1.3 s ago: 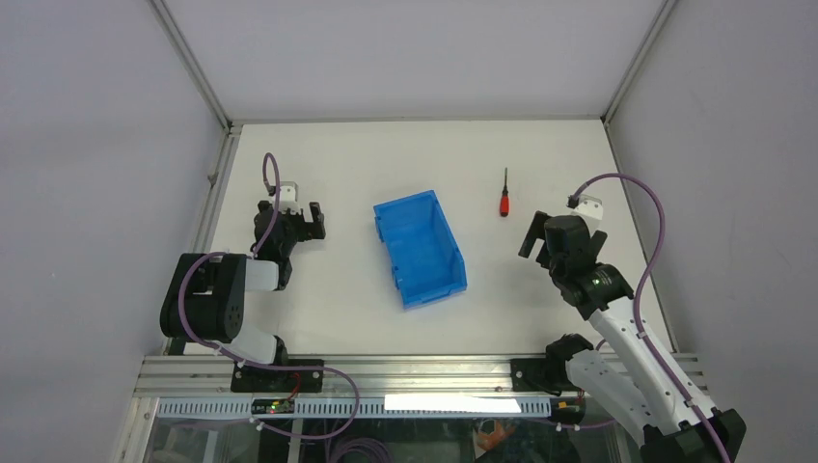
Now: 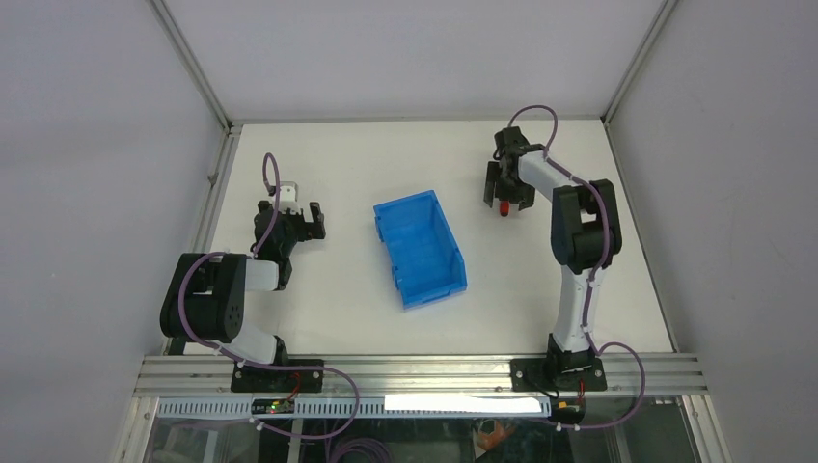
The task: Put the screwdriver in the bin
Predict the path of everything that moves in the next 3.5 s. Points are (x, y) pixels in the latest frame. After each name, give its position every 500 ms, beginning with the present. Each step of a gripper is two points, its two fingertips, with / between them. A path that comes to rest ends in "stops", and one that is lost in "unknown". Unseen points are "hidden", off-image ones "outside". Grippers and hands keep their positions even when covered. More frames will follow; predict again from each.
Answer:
red-handled screwdriver: (505, 193) (509, 189) (484, 164) hidden (422, 253) (419, 257) stops
right gripper: (488, 205)/(521, 208) (501, 199)/(515, 201) (478, 181)/(490, 182) (435, 235)/(447, 232) (421, 268)/(434, 263) (406, 255)/(431, 250) (470, 221)/(517, 219) (529, 193)/(593, 194)

